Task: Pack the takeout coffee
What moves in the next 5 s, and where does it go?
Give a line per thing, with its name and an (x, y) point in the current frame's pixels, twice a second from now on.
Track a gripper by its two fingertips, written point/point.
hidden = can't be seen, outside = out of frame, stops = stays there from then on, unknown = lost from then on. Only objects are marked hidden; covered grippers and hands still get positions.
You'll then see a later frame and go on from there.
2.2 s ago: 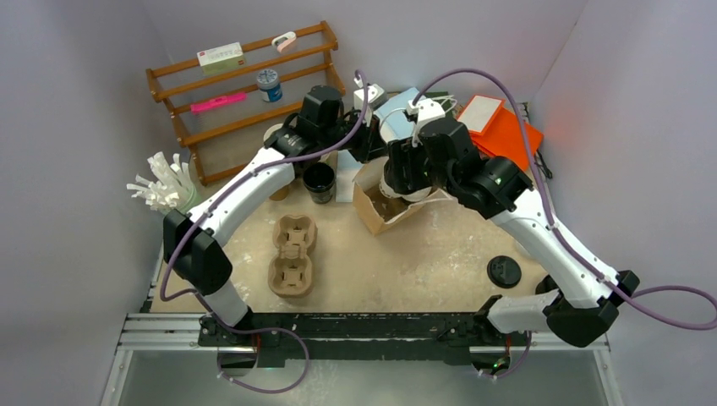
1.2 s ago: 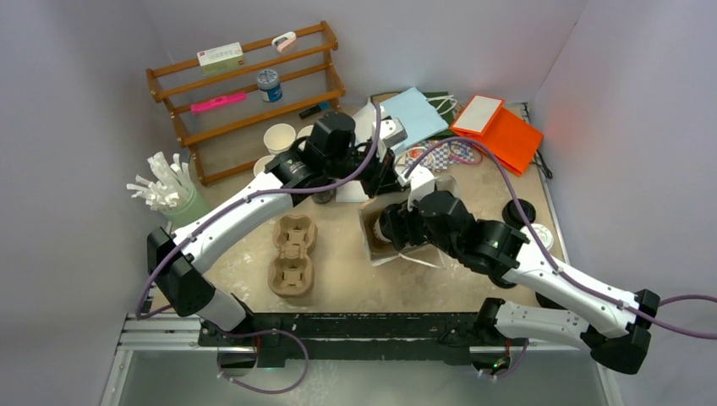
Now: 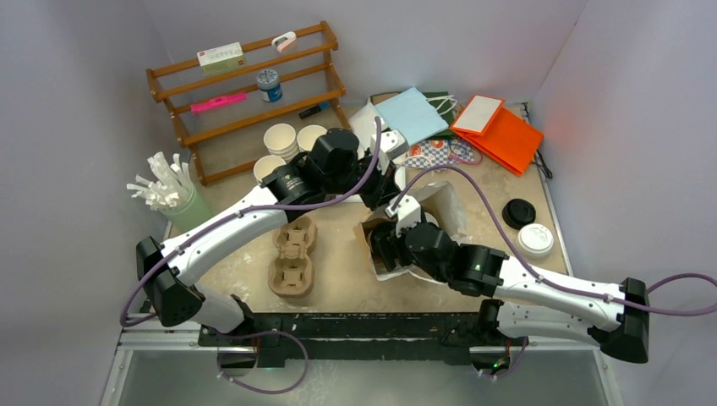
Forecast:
brown paper bag: (410, 232) (411, 233) (411, 234) (412, 236) (409, 240) (406, 244) (402, 245) stops
robot's left gripper: (403, 194)/(404, 195) (398, 201)/(399, 202) (399, 200)/(400, 202) (407, 200)/(408, 201) (409, 207)/(410, 208) (400, 208)/(401, 208) (395, 204)/(396, 205) (391, 202)/(392, 203) stops
robot's right gripper: (378, 246)/(400, 229) (378, 245)/(401, 228) (376, 246)/(398, 229) (379, 250)/(401, 233) (383, 263)/(404, 245) (373, 264)/(395, 248) (369, 262)/(391, 247) stops

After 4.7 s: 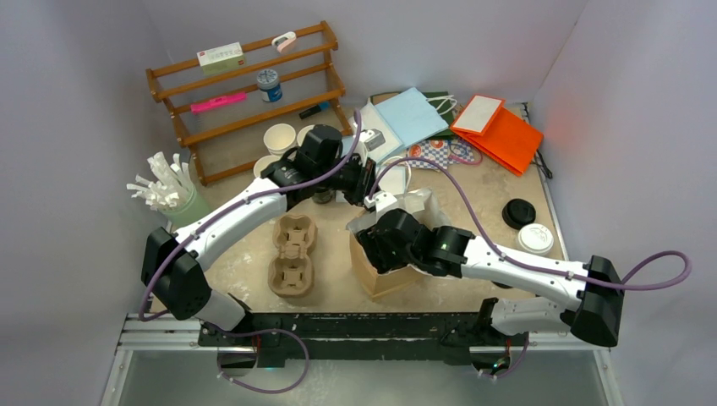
brown paper bag: (399, 246) (399, 245) (399, 245) (398, 245) (398, 241) (400, 234) (401, 229) stops
robot's left gripper: (388, 203)/(389, 203) (388, 202)/(389, 203) (387, 203)/(388, 204) (388, 201)/(388, 202) (386, 197)/(387, 198) (390, 188)/(391, 189) (385, 167)/(396, 176) (290, 133)/(328, 139) (190, 146)/(211, 137) (160, 157)/(174, 148) (174, 164)/(185, 158)
robot's right gripper: (364, 262)/(387, 248) (364, 263)/(387, 250) (366, 266)/(394, 249) (366, 258)/(394, 239) (365, 233)/(395, 212) (382, 174)/(414, 162) (409, 156)/(440, 150) (417, 123)/(447, 122) (406, 112)/(427, 113) (400, 113)/(417, 114) (393, 114)/(409, 114)

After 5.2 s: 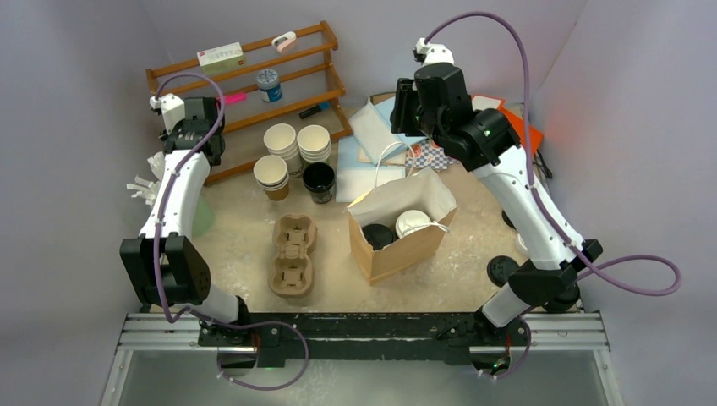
white wrapped straw: hidden hidden (178, 112) (220, 101) (282, 119) (337, 140) (381, 166) (396, 169) (395, 206) (394, 219) (394, 219)
robot's left gripper: (178, 163)/(182, 161) (170, 145)/(171, 145) (151, 92)/(152, 90) (228, 56)/(229, 56) (271, 81)/(271, 80) (325, 88)/(325, 87) (384, 124)/(385, 124) (396, 135)/(397, 134) (364, 145)/(388, 146) (251, 121)/(285, 111) (196, 155)/(230, 147)
robot's right gripper: (393, 115)/(409, 115) (391, 117)/(407, 116) (392, 116)/(407, 115) (408, 115)/(423, 115) (428, 119)/(442, 119) (438, 121)/(451, 122) (448, 123)/(462, 124) (453, 123)/(467, 125) (451, 121)/(468, 123) (435, 116)/(453, 118) (420, 127)/(440, 127)

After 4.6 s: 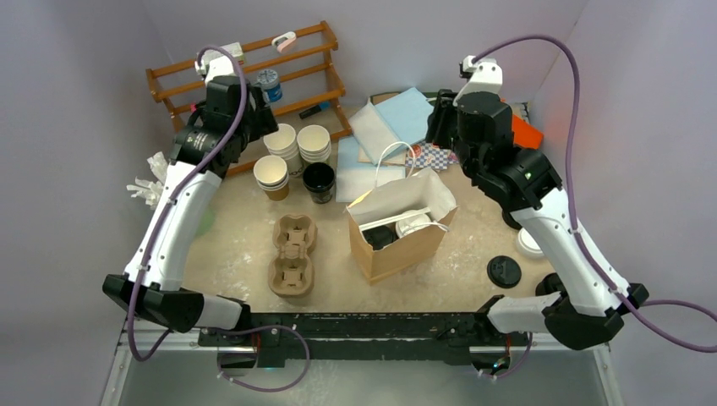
white wrapped straw: hidden (180, 182) (180, 182) hidden hidden hidden (214, 120) (309, 106) (400, 146) (391, 163) (394, 209)
robot's left gripper: (233, 130)/(266, 119) (192, 157)/(225, 150) (173, 163)/(209, 154) (168, 168)/(196, 159) (174, 165)/(176, 164) (161, 138)/(163, 137) (163, 94)/(164, 92) (248, 54)/(249, 53) (371, 98)/(371, 98) (367, 123)/(368, 123) (362, 138)/(386, 142)
robot's right gripper: (431, 115)/(449, 116) (417, 129)/(437, 129) (410, 127)/(431, 127) (407, 130)/(427, 129) (407, 130)/(427, 129) (406, 130)/(426, 130) (414, 134)/(434, 134) (435, 136)/(454, 138) (456, 140)/(475, 144) (472, 137)/(491, 143) (453, 141)/(483, 147)

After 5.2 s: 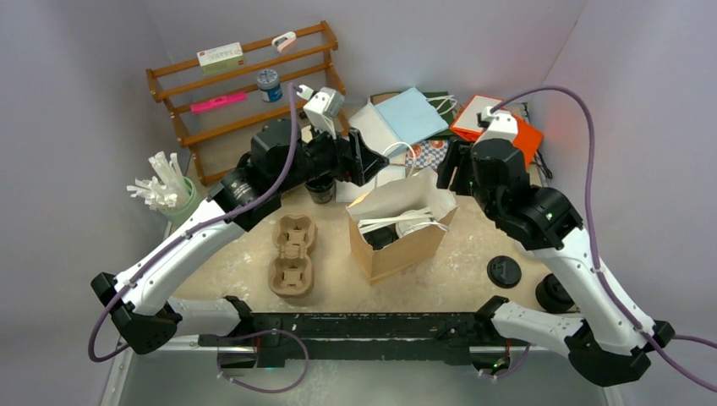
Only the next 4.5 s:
brown paper bag: (401, 227) (401, 227) (400, 225) (393, 219) (386, 213) stops
coffee cup with black lid: (379, 239) (379, 239) (377, 237) (370, 229) (362, 220) stops
coffee cup with white lid: (413, 227) (413, 227) (412, 226) (406, 221) (399, 216) stops
white wrapped straw: (394, 220) (394, 220) (393, 220) (386, 213) (378, 206) stops
white wrapped straw: (395, 219) (395, 219) (394, 219) (386, 213) (378, 207) stops
robot's left gripper: (363, 148)/(387, 159) (355, 165)/(378, 181) (366, 179)/(380, 193) (375, 175)/(376, 176) (362, 149)/(381, 166) (260, 147)/(299, 145) (217, 217)/(252, 201) (210, 225)/(243, 213) (224, 206)/(258, 200) (237, 195)/(270, 195)
robot's right gripper: (440, 165)/(465, 168) (427, 183)/(445, 182) (436, 183)/(436, 183) (429, 186)/(429, 186) (417, 179)/(435, 180) (442, 151)/(481, 157) (462, 182)/(492, 193) (457, 187)/(488, 195) (456, 188)/(486, 193) (452, 186)/(482, 189)

